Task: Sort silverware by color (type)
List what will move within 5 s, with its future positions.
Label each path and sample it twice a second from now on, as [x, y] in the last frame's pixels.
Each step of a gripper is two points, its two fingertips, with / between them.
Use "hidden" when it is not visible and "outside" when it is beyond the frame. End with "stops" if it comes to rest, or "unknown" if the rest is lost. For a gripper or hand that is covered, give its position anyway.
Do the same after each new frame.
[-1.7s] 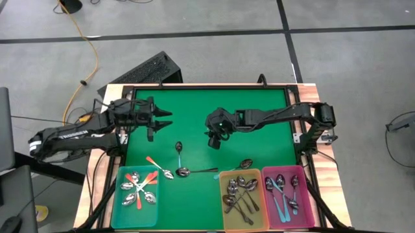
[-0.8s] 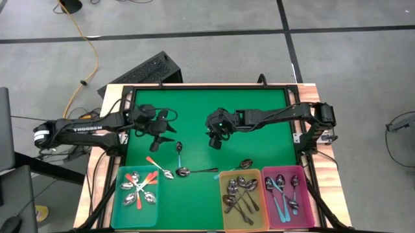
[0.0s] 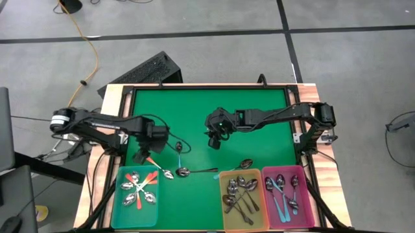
orange-handled spoon: [160, 168] [160, 168] [160, 168] [160, 168] [160, 168] [168, 156] stops
robot's left gripper: [153, 149]/[150, 155] [156, 154]/[151, 160] [158, 160]/[154, 165] [159, 160]/[155, 165] [161, 157]/[156, 163] [168, 146]/[165, 150] [167, 141]/[165, 145] [169, 138]/[167, 143] [173, 139]/[171, 144] [176, 136]/[174, 141] [177, 137]/[175, 142]
robot's right gripper: [204, 134]/[206, 127] [204, 135]/[206, 129] [207, 136]/[208, 129] [207, 136]/[208, 129] [207, 136]/[209, 129] [207, 136]/[209, 129] [206, 138]/[208, 131] [206, 138]/[208, 132] [212, 140]/[214, 133] [223, 141]/[226, 135] [222, 140]/[225, 133]

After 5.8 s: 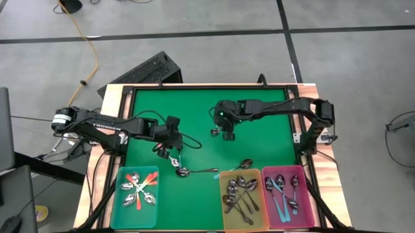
robot's left gripper: [180, 137]/[179, 141] [180, 136]/[179, 141] [183, 133]/[182, 138] [183, 133]/[182, 138] [183, 135]/[182, 139] [184, 133]/[183, 138] [182, 126]/[182, 130] [185, 124]/[184, 129] [187, 126]/[187, 131] stops
robot's right gripper: [220, 128]/[220, 121] [222, 128]/[222, 122] [222, 131]/[222, 124] [225, 132]/[225, 127] [224, 133]/[224, 132] [220, 134]/[220, 134] [220, 139]/[220, 138] [223, 144]/[223, 144] [231, 166]/[231, 165] [245, 193]/[245, 192] [242, 190]/[242, 190]

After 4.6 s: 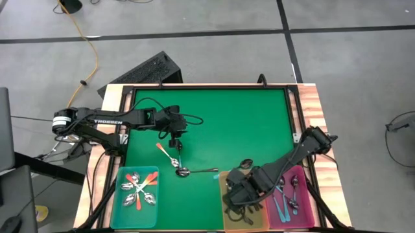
blue-handled spoon: [235, 169] [235, 169] [235, 169] [235, 169] [235, 169] [235, 169] [236, 168] [236, 167] [236, 164] [234, 158] [233, 150]
robot's right gripper: [242, 193]/[243, 192] [240, 192]/[241, 191] [239, 194]/[241, 191] [227, 171]/[228, 167] [234, 162]/[234, 158] [244, 160]/[244, 156] [248, 159]/[250, 153] [247, 161]/[250, 154] [249, 161]/[251, 158] [248, 158]/[248, 158] [245, 147]/[245, 147]

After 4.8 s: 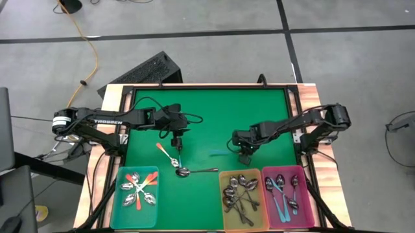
blue-handled spoon: [231, 153] [234, 148] [236, 144] [243, 145] [261, 158] [275, 166] [282, 174] [284, 182] [285, 190] stops
robot's right gripper: [244, 152]/[244, 151] [248, 146]/[248, 146] [249, 142]/[249, 142] [258, 147]/[258, 147] [281, 164]/[281, 164] [297, 174]/[297, 173] [300, 177]/[301, 177] [301, 177]/[301, 176] [301, 177]/[301, 176] [302, 175]/[301, 174] [304, 174]/[304, 174]

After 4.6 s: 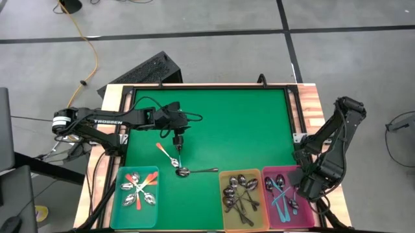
robot's right gripper: [302, 174]/[302, 174] [305, 173]/[305, 173] [303, 173]/[303, 173] [298, 171]/[298, 171] [299, 172]/[298, 169] [293, 172]/[291, 168] [272, 155]/[273, 151] [269, 149]/[270, 145] [266, 145]/[267, 141] [258, 144]/[260, 141] [257, 137]/[258, 133]

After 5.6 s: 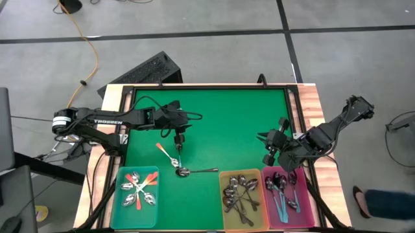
robot's left gripper: [191, 120]/[192, 124] [191, 120]/[192, 124] [191, 120]/[192, 124] [191, 120]/[192, 124] [192, 119]/[193, 124] [202, 128]/[202, 134] [204, 135]/[203, 140] [194, 153]/[192, 158] [174, 153]/[173, 159] [174, 151]/[171, 160] [169, 145]/[164, 155]
robot's right gripper: [256, 136]/[258, 133] [256, 136]/[258, 133] [256, 136]/[258, 133] [250, 142]/[251, 139] [245, 150]/[245, 147] [232, 159]/[232, 155] [226, 157]/[226, 154] stops

